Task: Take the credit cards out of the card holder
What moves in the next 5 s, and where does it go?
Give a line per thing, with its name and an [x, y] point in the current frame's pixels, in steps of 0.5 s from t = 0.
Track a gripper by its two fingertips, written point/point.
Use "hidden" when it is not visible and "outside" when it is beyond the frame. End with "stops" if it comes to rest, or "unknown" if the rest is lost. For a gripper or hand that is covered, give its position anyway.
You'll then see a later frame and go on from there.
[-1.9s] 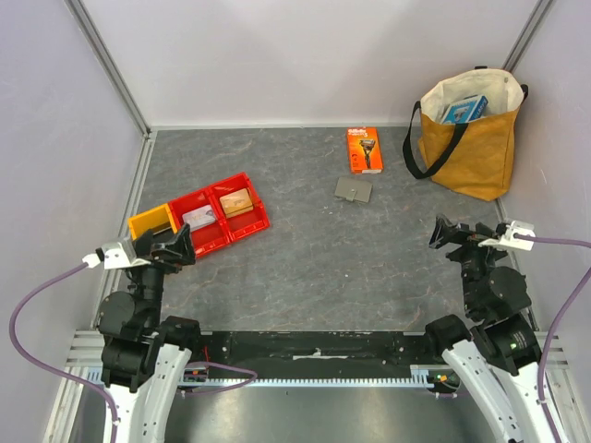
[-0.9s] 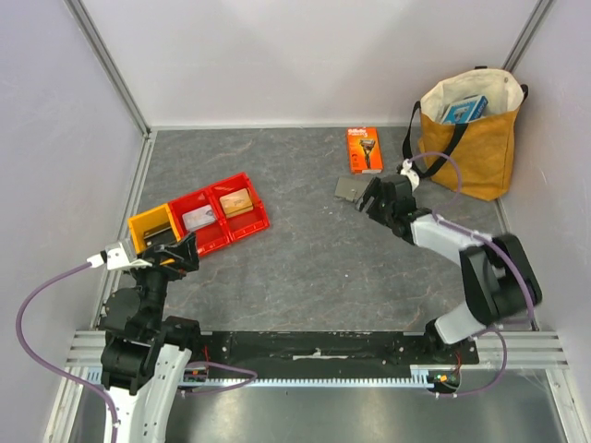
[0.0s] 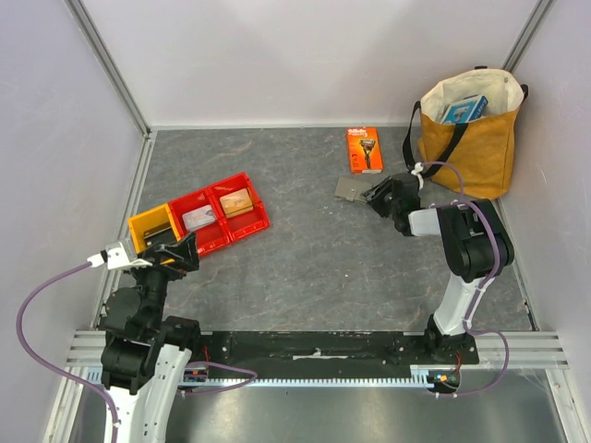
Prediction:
grey card holder: [353, 190] [353, 190] [330, 240] [321, 267] [322, 270] [319, 269] [317, 267] [315, 264] stops
robot's left gripper: [163, 239]/[191, 231] [178, 235]/[205, 229] [228, 236]/[250, 237] [261, 235]/[280, 241] [285, 256]/[304, 260] [291, 260]/[307, 261] [285, 271]/[300, 268] [298, 270]/[309, 265] [304, 266]/[306, 265] stops
robot's right gripper: [364, 194]/[370, 200] [366, 200]/[366, 200] [351, 230]/[351, 230] [342, 264]/[351, 264] [344, 274]/[350, 275] [332, 267]/[336, 269] [318, 247]/[326, 248] [321, 259]/[336, 256] [316, 262]/[331, 256] [318, 256]/[333, 249] [318, 253]/[332, 246]

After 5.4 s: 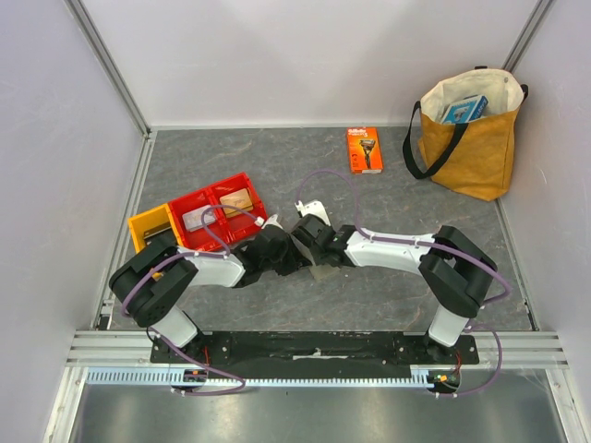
grey card holder: [319, 260] [330, 262] [347, 264] [343, 262] [341, 263] [339, 266] [333, 267] [329, 267] [326, 267] [325, 267] [330, 264]
robot's left gripper: [308, 264]/[309, 264] [304, 265]/[304, 265] [302, 265]/[317, 260] [321, 263]/[337, 260] [325, 264]/[336, 262] [329, 264]/[329, 264] [320, 265]/[320, 265] [318, 265]/[318, 265] [313, 266]/[313, 266] [313, 267]/[313, 267] [318, 261]/[318, 261]
robot's right gripper: [323, 252]/[330, 249] [352, 250]/[353, 249] [351, 247]/[365, 244] [366, 254]/[373, 255] [347, 250]/[351, 251] [343, 251]/[356, 252] [328, 259]/[343, 255] [331, 259]/[340, 257] [343, 249]/[343, 249] [355, 253]/[358, 252] [332, 248]/[352, 246]

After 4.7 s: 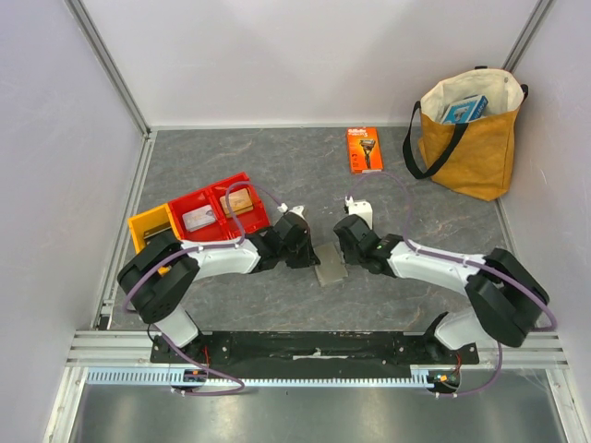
grey card holder: [330, 264] [330, 264] [332, 260] [328, 260] [326, 260] [326, 260] [325, 260] [321, 260] [317, 259] [317, 262] [321, 265]
robot's left gripper: [318, 262]/[318, 262] [318, 261]/[318, 261] [320, 256]/[320, 256] [304, 257]/[329, 261] [313, 257]/[340, 266] [311, 262]/[335, 271] [310, 256]/[324, 261] [294, 241]/[303, 243] [286, 251]/[291, 252] [290, 257]/[293, 257] [294, 261]/[295, 261]
robot's right gripper: [346, 252]/[359, 250] [334, 254]/[352, 252] [355, 255]/[355, 255] [350, 259]/[350, 259] [346, 259]/[346, 259] [345, 259]/[345, 259] [344, 260]/[344, 260] [342, 264]/[342, 264] [344, 264]/[344, 264] [341, 257]/[347, 257] [335, 242]/[337, 242]

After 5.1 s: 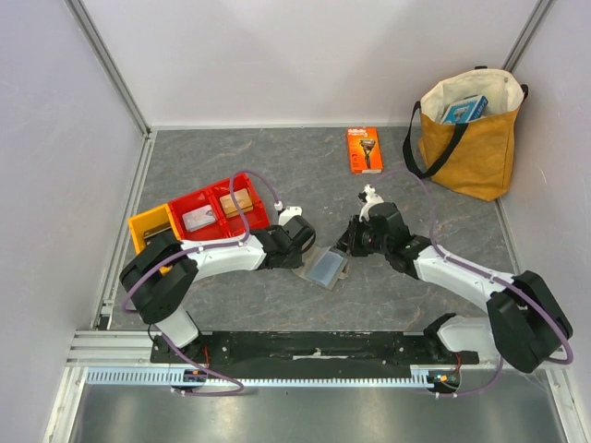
robot's left gripper: [294, 261]/[295, 261] [294, 262]/[296, 262] [296, 264]/[297, 264] [286, 265]/[304, 265] [293, 263]/[314, 266] [304, 261]/[324, 267] [304, 267]/[307, 268] [293, 275]/[300, 276] [304, 261]/[309, 261] [312, 257]/[312, 257] [306, 265]/[306, 265]
robot's right gripper: [335, 245]/[336, 245] [338, 263]/[338, 263] [333, 261]/[334, 262] [331, 260]/[333, 261] [328, 256]/[331, 256] [326, 254]/[329, 254] [317, 254]/[320, 254] [307, 260]/[316, 260] [313, 246]/[323, 246] [320, 249]/[328, 249] [324, 255]/[331, 255]

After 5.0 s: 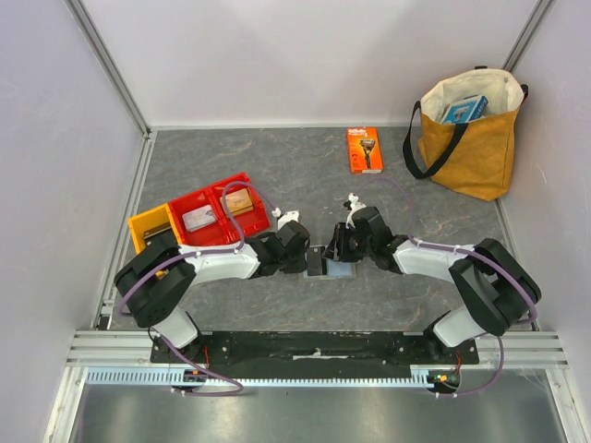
black credit card: [317, 261] [318, 261] [318, 260] [323, 260] [336, 255] [335, 249] [331, 243] [329, 242] [327, 246] [325, 251] [305, 248]
robot's left gripper: [306, 265]/[306, 265] [307, 265]/[307, 265] [307, 265]/[307, 265] [307, 265]/[307, 265] [299, 266]/[304, 265] [294, 241]/[312, 240] [310, 243]/[320, 248] [316, 243]/[323, 248] [314, 228]/[320, 234] [321, 235]/[323, 238] [311, 228]/[311, 228]
robot's right gripper: [324, 255]/[331, 255] [323, 257]/[326, 257] [325, 259]/[325, 259] [331, 257]/[331, 257] [343, 254]/[343, 254] [345, 244]/[345, 244] [340, 240]/[340, 240] [337, 238]/[337, 238] [336, 243]/[336, 243] [333, 249]/[333, 249] [331, 249]/[334, 245]

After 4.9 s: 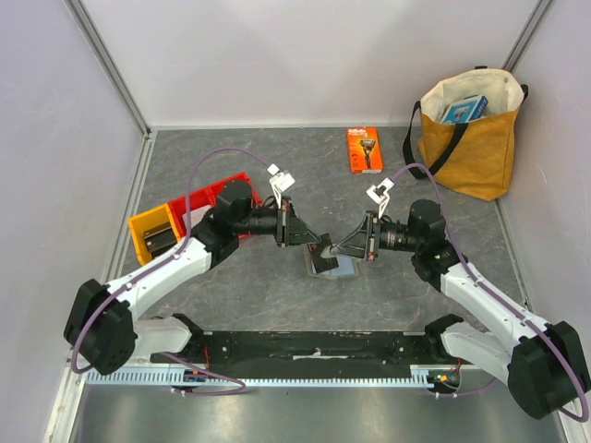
black credit card: [323, 253] [242, 231] [176, 223] [152, 227] [155, 231] [158, 236] [161, 240] hidden [161, 240] stops
robot's left gripper: [320, 238]/[320, 238] [243, 212]/[243, 212] [166, 216]/[166, 216] [131, 217]/[131, 217] [144, 220]/[144, 220] [146, 225]/[146, 225] [140, 239]/[145, 229] [143, 225]/[156, 209] [232, 218]/[249, 213] [311, 239]/[320, 240] [324, 253]/[328, 254]
robot's right gripper: [332, 250]/[332, 249] [333, 242]/[348, 233] [332, 249]/[352, 237] [329, 259]/[350, 243] [329, 260]/[350, 243] [329, 260]/[350, 243] [329, 260]/[350, 243] [329, 259]/[351, 244] [334, 262]/[357, 254] [344, 254]/[355, 253] [345, 249]/[353, 249]

